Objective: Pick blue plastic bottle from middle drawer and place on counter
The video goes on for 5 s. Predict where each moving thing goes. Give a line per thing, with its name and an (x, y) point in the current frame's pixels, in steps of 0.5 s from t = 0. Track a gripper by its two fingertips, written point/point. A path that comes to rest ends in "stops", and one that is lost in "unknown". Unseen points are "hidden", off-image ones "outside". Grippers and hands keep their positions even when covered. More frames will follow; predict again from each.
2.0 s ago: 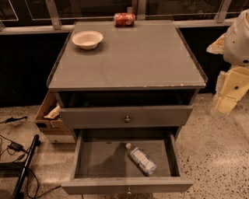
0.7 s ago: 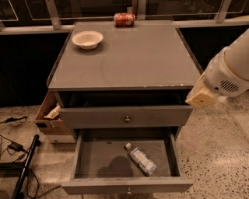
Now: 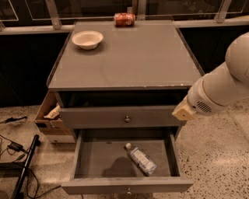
robot gripper with yellow fingers: (180, 119)/(173, 113) (178, 125)/(171, 119) (172, 140)/(167, 135) (165, 162)/(160, 157) (162, 165)/(158, 159) (160, 165)/(156, 159) (158, 165)/(154, 160) (151, 163)/(149, 158) (145, 164)/(148, 157) (140, 166)/(150, 155) (136, 168)/(152, 153)

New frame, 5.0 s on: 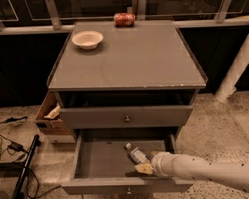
clear plastic bottle with blue label: (142, 160) (142, 160) (142, 160) (142, 160) (142, 160) (142, 160) (142, 159) (142, 158) (141, 150) (141, 142) (142, 139)
robot gripper with yellow fingers: (136, 168)/(152, 153) (134, 168)/(152, 152) (133, 168)/(151, 152) (133, 168)/(150, 152) (133, 169)/(150, 153) (135, 168)/(149, 155) (137, 166)/(147, 157) (137, 164)/(147, 155) (139, 158)/(148, 147) (140, 151)/(148, 138) (141, 147)/(148, 134)

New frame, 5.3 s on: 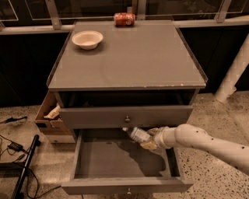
clear plastic bottle with blue label: (142, 137) (147, 141) (151, 143) (154, 134) (155, 133) (156, 129) (156, 117) (155, 101) (152, 88) (147, 77) (142, 66)
robot gripper with yellow fingers: (141, 145)/(149, 131) (146, 149)/(152, 133) (153, 152)/(156, 136) (159, 143)/(159, 125) (162, 141)/(160, 123) (162, 139)/(160, 120) (163, 128)/(160, 107) (162, 112)/(159, 89) (158, 99)/(155, 77) (153, 87)/(150, 67) (147, 75)/(146, 57)

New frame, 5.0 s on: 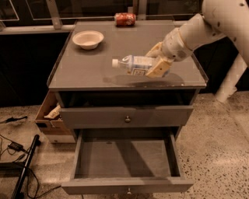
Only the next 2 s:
clear plastic bottle with blue label: (142, 66) (137, 64) stops
robot gripper with yellow fingers: (147, 75)/(146, 57) (142, 73)/(140, 55) stops

